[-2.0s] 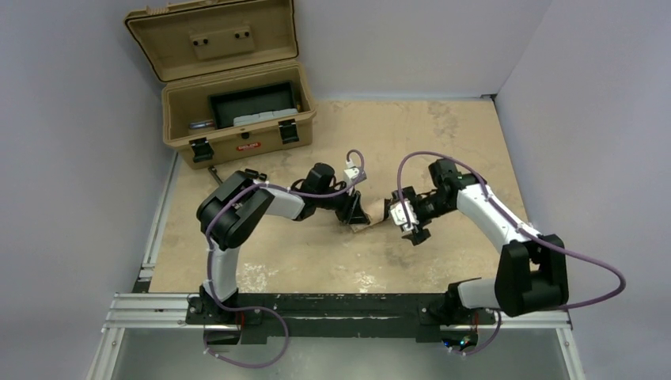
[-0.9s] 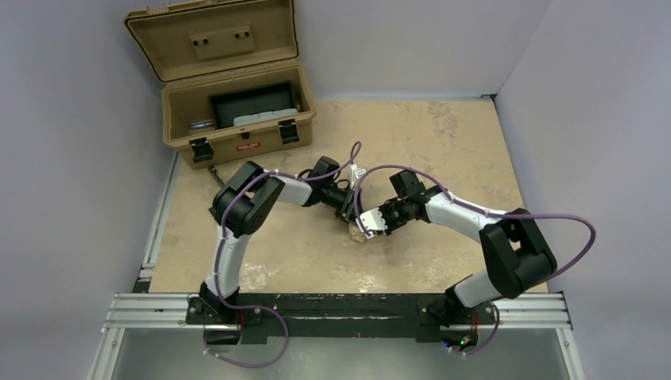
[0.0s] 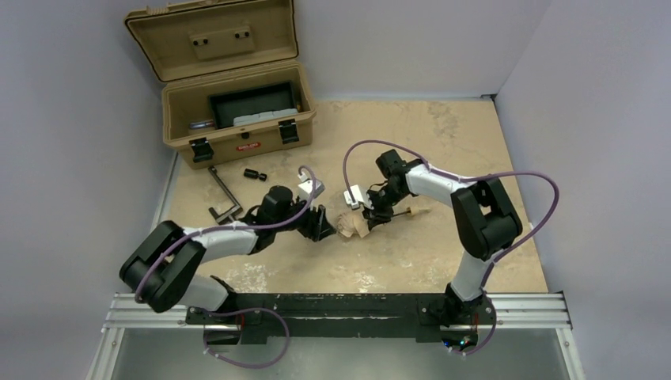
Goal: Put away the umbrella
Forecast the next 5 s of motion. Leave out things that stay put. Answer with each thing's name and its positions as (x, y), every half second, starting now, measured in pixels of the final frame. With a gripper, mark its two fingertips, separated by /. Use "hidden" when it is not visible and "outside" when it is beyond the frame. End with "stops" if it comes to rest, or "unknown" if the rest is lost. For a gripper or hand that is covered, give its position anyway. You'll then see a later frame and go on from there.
robot's left gripper: (325, 220)/(336, 229) (331, 231)/(341, 238) (351, 244)/(359, 244) (352, 235)/(359, 233) (357, 232)/(362, 230) (358, 227)/(359, 227) (354, 231)/(355, 231) (355, 236)/(355, 236) (351, 241)/(352, 241) (350, 237)/(351, 237) (349, 235)/(350, 235)

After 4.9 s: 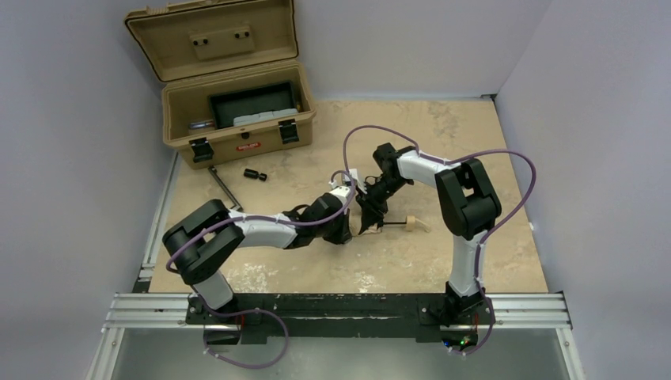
robot's left gripper: (348, 235)/(349, 236) (348, 231)/(349, 231) (345, 228)/(353, 229) (344, 229)/(353, 229) (341, 229)/(352, 230) (337, 230)/(352, 231) (332, 230)/(349, 230) (320, 222)/(338, 220) (311, 224)/(331, 225) (323, 228)/(342, 231) (333, 225)/(345, 226)

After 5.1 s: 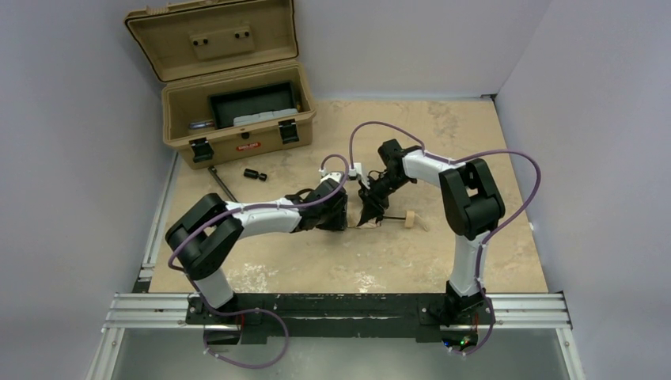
robot's left gripper: (332, 225)/(343, 226) (333, 223)/(341, 223) (296, 238)/(313, 239) (296, 223)/(320, 232) (330, 208)/(340, 234) (360, 206)/(361, 231) (358, 211)/(358, 232) (356, 213)/(360, 229) (357, 221)/(366, 232) stops
robot's right gripper: (364, 220)/(364, 215) (364, 220)/(364, 215) (372, 225)/(370, 217) (384, 232)/(379, 206) (414, 166)/(434, 142) (406, 187)/(421, 172) (412, 185)/(427, 171) (419, 179)/(433, 167) (436, 196)/(439, 195) (399, 197)/(400, 195) (414, 180)/(420, 175)

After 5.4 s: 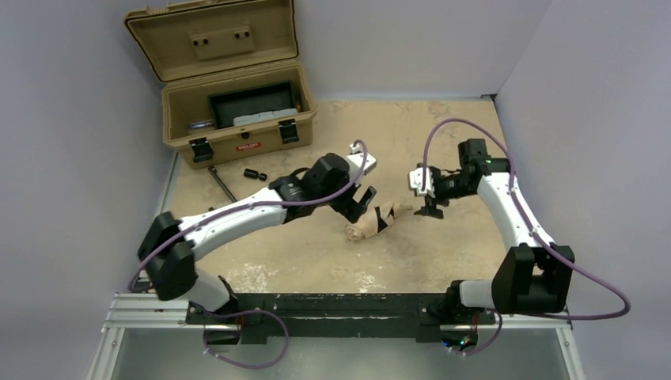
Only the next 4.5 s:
beige folded umbrella: (376, 219) (376, 219) (375, 218) (379, 196) (381, 184) stops
robot's left gripper: (342, 188)/(365, 209) (265, 190)/(295, 207) (252, 205)/(282, 223) (250, 204)/(280, 222) (250, 204)/(281, 222) (255, 204)/(284, 222) (241, 175)/(264, 168) (227, 180)/(255, 184) (236, 194)/(262, 199) (239, 199)/(265, 206)
robot's right gripper: (413, 212)/(410, 184) (368, 228)/(358, 201) (365, 226)/(362, 211) (382, 173)/(386, 172) (379, 168)/(390, 171) (387, 161)/(399, 157) (430, 143)/(451, 126) (435, 142)/(461, 124) (442, 143)/(475, 130) (444, 141)/(477, 131)

